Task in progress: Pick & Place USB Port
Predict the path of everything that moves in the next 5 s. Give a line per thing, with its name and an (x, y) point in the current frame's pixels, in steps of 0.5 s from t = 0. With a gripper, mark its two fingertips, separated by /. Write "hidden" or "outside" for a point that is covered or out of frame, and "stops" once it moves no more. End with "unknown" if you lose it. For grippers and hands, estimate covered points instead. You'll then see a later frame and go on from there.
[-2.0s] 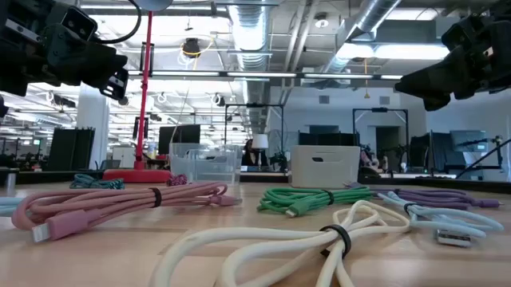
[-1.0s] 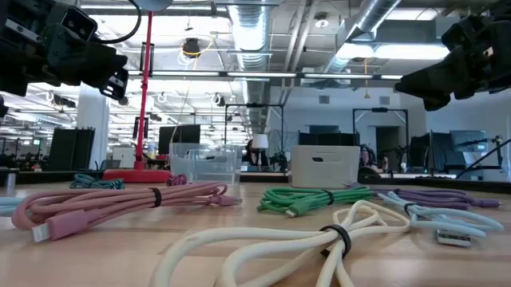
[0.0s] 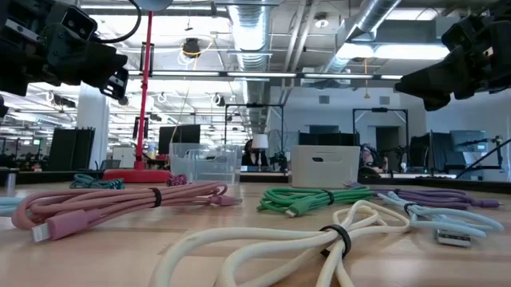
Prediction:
robot's left gripper: (126, 60)/(116, 53) (127, 55)/(118, 50) (128, 49)/(118, 44) (128, 42)/(119, 36) (142, 54)/(135, 48) (157, 83)/(153, 78) (164, 116)/(162, 111) (189, 114)/(185, 103) (195, 134)/(190, 125) (189, 138)/(183, 131) (170, 178)/(177, 169)
robot's right gripper: (400, 83)/(396, 88) (397, 84)/(394, 88) (396, 78)/(393, 82) (393, 77)/(391, 81) (396, 88)/(394, 93) (408, 101)/(407, 106) (395, 92)/(394, 97) stops

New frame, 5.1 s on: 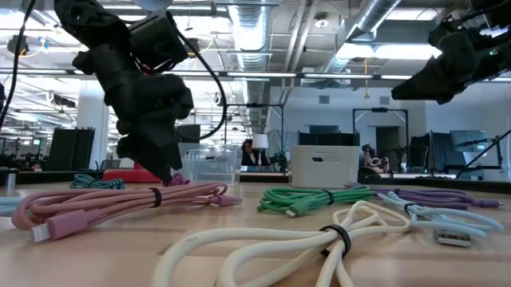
robot's left gripper: (168, 179)/(177, 167) (165, 169)/(181, 152) (190, 154)/(204, 135) (198, 146)/(211, 126) (187, 149)/(196, 140) (151, 163)/(159, 157) (192, 152)/(200, 144) (212, 139)/(218, 129) (178, 177)/(197, 159) (190, 165)/(205, 147) (198, 134)/(199, 127)
robot's right gripper: (392, 94)/(393, 97) (398, 107)/(398, 108) (398, 107)/(398, 108) (398, 107)/(398, 108) (402, 120)/(403, 120) stops

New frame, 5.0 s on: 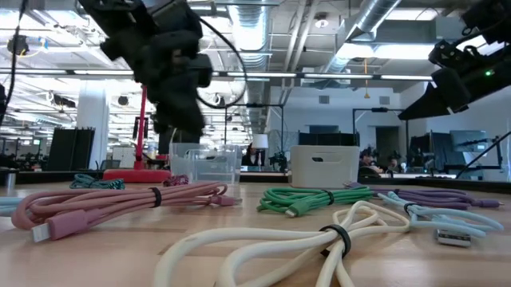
magenta braided cable: (175, 183) (175, 183) (175, 183) (177, 183) (180, 183) (180, 183) (178, 183) (172, 184) (175, 169) (192, 131) (206, 106)
teal braided cable: (97, 183) (97, 183) (97, 183) (97, 183) (97, 183) (97, 183) (97, 183) (74, 182) (60, 182) stops
robot's left gripper: (198, 134)/(199, 127) (156, 149)/(155, 146) (163, 174)/(162, 172) (180, 178)/(182, 174) (189, 172)/(197, 165) (175, 181)/(186, 174) (180, 190)/(192, 184) (197, 187)/(202, 184) (215, 173)/(216, 172) (239, 104)/(240, 103) (219, 96)/(220, 96)
robot's right gripper: (400, 117)/(402, 117) (396, 110)/(399, 110) stops

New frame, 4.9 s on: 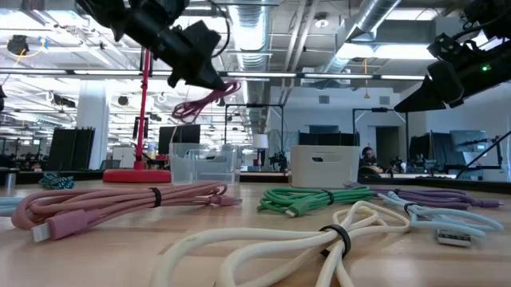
magenta braided cable: (206, 100) (206, 128) (208, 148) (203, 159) (204, 168) (204, 176) stops
robot's left gripper: (223, 90)/(224, 90) (221, 116)/(222, 116) (218, 139)/(218, 139) (216, 154)/(217, 154) (217, 148)/(222, 147) (224, 127)/(230, 125) (240, 75)/(241, 71) (245, 51)/(243, 45) (195, 67)/(193, 64) (172, 78)/(169, 74) (174, 73)/(171, 70)
robot's right gripper: (396, 109)/(399, 109) (396, 109)/(399, 109) (396, 109)/(399, 109) (396, 109)/(399, 109) (396, 109)/(399, 109) (396, 109)/(399, 109) (399, 107)/(399, 109) (404, 90)/(401, 95) (402, 83)/(399, 89) (412, 103)/(410, 110) (407, 125)/(404, 132)

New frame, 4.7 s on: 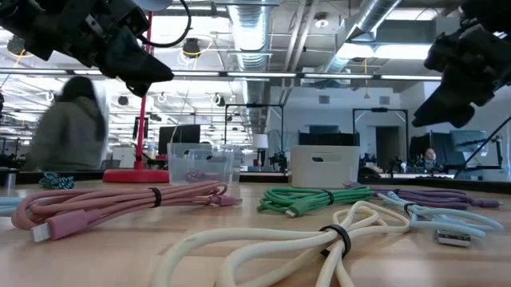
purple cable: (422, 197) (422, 197) (422, 197) (417, 195) (409, 192) (402, 190) (371, 150) (334, 102) (323, 108) (321, 147) (324, 161)
robot's right gripper: (415, 118)/(413, 125) (401, 131)/(399, 138) (381, 143)/(380, 154) (369, 185)/(370, 191) (370, 206)/(371, 207) (369, 198)/(369, 198) (340, 121)/(340, 122) (317, 95)/(317, 95) (310, 101)/(310, 101) (303, 141)/(303, 141) (300, 153)/(301, 153)

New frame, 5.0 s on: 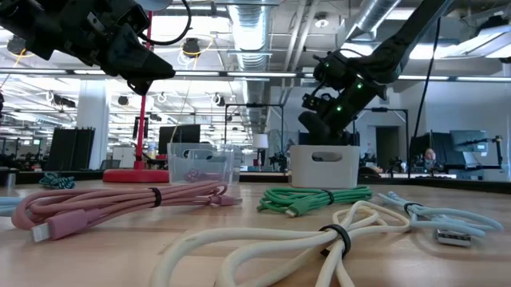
green cable: (315, 200) (315, 200) (315, 200) (315, 200) (315, 200) (315, 200) (315, 200) (315, 200) (315, 200) (313, 199) (305, 195)
robot's right gripper: (300, 153)/(301, 153) (304, 152)/(306, 152) (302, 124)/(303, 124) (304, 89)/(306, 91) (327, 99)/(325, 99) (340, 87)/(337, 88) (355, 155)/(342, 153) (369, 181)/(347, 176) (363, 178)/(343, 175) (365, 200)/(345, 194) (350, 198)/(348, 197)

